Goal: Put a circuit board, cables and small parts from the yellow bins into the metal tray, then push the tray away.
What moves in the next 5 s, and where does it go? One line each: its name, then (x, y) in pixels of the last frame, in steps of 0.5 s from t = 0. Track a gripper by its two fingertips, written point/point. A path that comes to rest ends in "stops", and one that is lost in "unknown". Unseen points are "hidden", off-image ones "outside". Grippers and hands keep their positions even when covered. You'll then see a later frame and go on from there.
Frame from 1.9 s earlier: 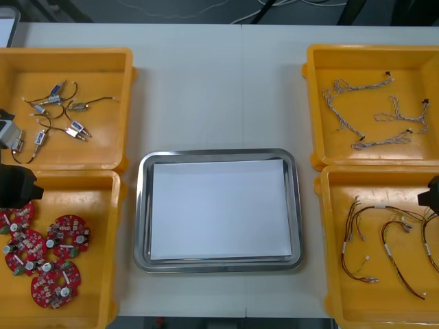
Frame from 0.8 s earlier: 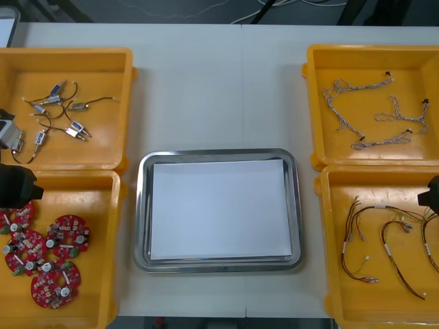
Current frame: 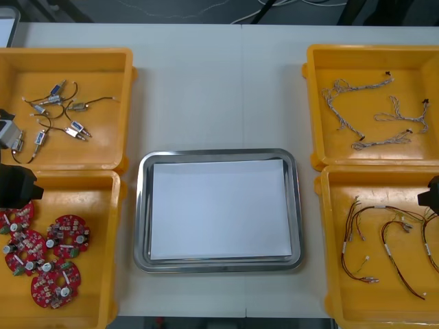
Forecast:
robot's left gripper: (41, 194)/(16, 193) (41, 194)/(16, 193) (41, 194)/(16, 193) (45, 197)/(20, 196) (44, 197)/(19, 196) (18, 217)/outside (1, 240)/outside (3, 247)/outside outside outside (4, 279)/outside
robot's right gripper: (419, 201)/outside (419, 201)/outside (419, 201)/outside (420, 206)/outside (414, 232)/outside (399, 238)/(422, 231) (391, 245)/(413, 239) (377, 247)/(398, 241) (377, 252)/(398, 246) (373, 253)/(394, 246) (377, 248)/(387, 245)

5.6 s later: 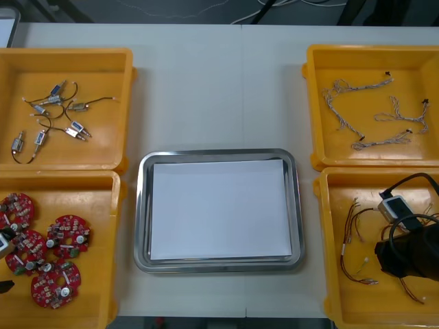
round red circuit board: (25, 252) (25, 252) (25, 252) (25, 252) (25, 252) (25, 252) (25, 252) (25, 246) (15, 235) (17, 211) (56, 190)
red, black and yellow cable: (396, 257) (412, 256) (419, 239) (422, 212) (415, 196) (394, 199) (377, 207) (383, 205) (386, 204) stops
robot's left gripper: (11, 284)/outside (11, 282)/outside (13, 278)/(0, 260) (23, 279)/(11, 261) (25, 280)/(12, 261) (22, 278)/(13, 264) (17, 272)/(16, 270) (16, 269)/(14, 267) (1, 261)/outside (16, 237)/(14, 236) (60, 214)/(58, 213)
robot's right gripper: (383, 252)/(384, 252) (405, 250)/(406, 249) (405, 235)/(406, 235) (421, 199)/(422, 198) (397, 186)/(398, 186) (376, 192)/(376, 191) (365, 198)/(365, 198) (372, 196)/(373, 195) stops

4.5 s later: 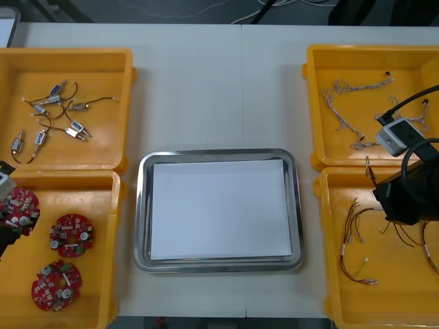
round red circuit board: (17, 211) (56, 190) (95, 186) (120, 195) (145, 204) (162, 212) (169, 218) (175, 225) stops
robot's left gripper: (16, 237)/(14, 236) (60, 214)/(58, 213) (98, 210)/(96, 209) (123, 217)/(121, 216) (149, 226)/(146, 226) (168, 230)/(166, 229) (174, 240)/(172, 239) (176, 248)/(174, 247) (178, 245)/(176, 244) (180, 246)/(178, 245) (189, 248)/(168, 239)

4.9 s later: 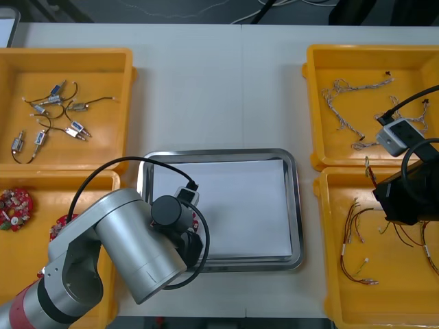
red, black and yellow cable: (388, 204) (388, 204) (388, 204) (388, 204) (379, 210) (350, 227) (322, 243) (292, 250) (260, 245) (245, 239) (243, 238)
robot's left gripper: (189, 248)/(168, 240) (183, 243)/(161, 236) (161, 215)/(137, 212) (114, 187)/(90, 188) (58, 205)/(34, 200) (37, 216)/(12, 213) (24, 220)/outside (43, 170)/(21, 169) (33, 146)/(9, 145) (30, 136)/(5, 135) (32, 132)/(7, 129)
robot's right gripper: (375, 195)/(376, 195) (375, 195)/(376, 195) (375, 195)/(376, 195) (375, 195)/(376, 195) (365, 202)/(366, 202) (331, 220)/(331, 219) (291, 229)/(291, 228) (273, 235)/(273, 234) (245, 238)/(245, 237) (236, 243)/(236, 243) (233, 244)/(235, 233)

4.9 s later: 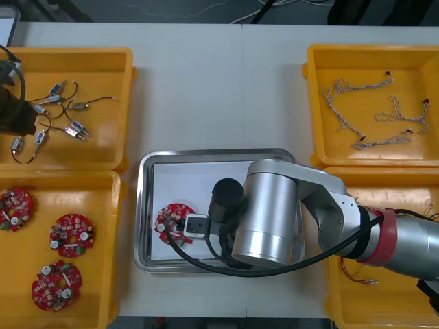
robot's left gripper: (33, 131)/(8, 128) (32, 133)/(7, 131) (26, 133)/(1, 131) (20, 138)/outside (20, 137)/outside (21, 135)/outside (19, 141)/outside (26, 143)/(2, 141) (30, 143)/(8, 141) (31, 144)/(9, 142) (27, 145)/(14, 143)
robot's right gripper: (233, 242)/(234, 239) (236, 246)/(238, 225) (252, 222)/(258, 201) (259, 180)/(271, 164) (302, 164)/(319, 152) (366, 164)/(386, 158) (404, 157)/(428, 154) (416, 151)/outside (416, 134)/(438, 134) (407, 141)/(429, 139) (398, 129)/(418, 127)

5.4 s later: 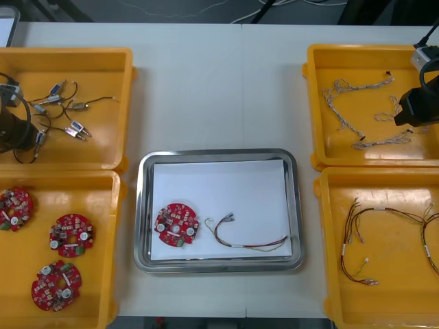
small silver solenoid with black wire: (21, 146) (22, 146) (20, 143) (27, 139) (52, 138) (94, 151) (119, 163) (145, 174) (165, 184) stops
twisted white cable: (384, 141) (384, 141) (384, 141) (384, 141) (384, 140) (386, 135) (386, 128) (387, 120) (388, 114) (388, 116) (388, 118)
robot's left gripper: (24, 143)/(18, 142) (25, 145)/(19, 144) (25, 138)/(19, 137) (25, 137)/(19, 137) (57, 128)/(51, 128) (102, 147)/(97, 147) (129, 167)/(123, 168) (155, 172)/(149, 172) (168, 181)/(162, 180) (169, 186)/(164, 185) (168, 185)/(163, 184)
robot's right gripper: (396, 123)/(416, 120) (399, 127)/(418, 125) (388, 142)/(406, 137) (380, 148)/(396, 141) (372, 150)/(385, 144) (376, 145)/(376, 145) (377, 132)/(377, 132) (378, 115)/(379, 115) (383, 114)/(385, 114) (378, 115)/(390, 110) (379, 108)/(392, 104)

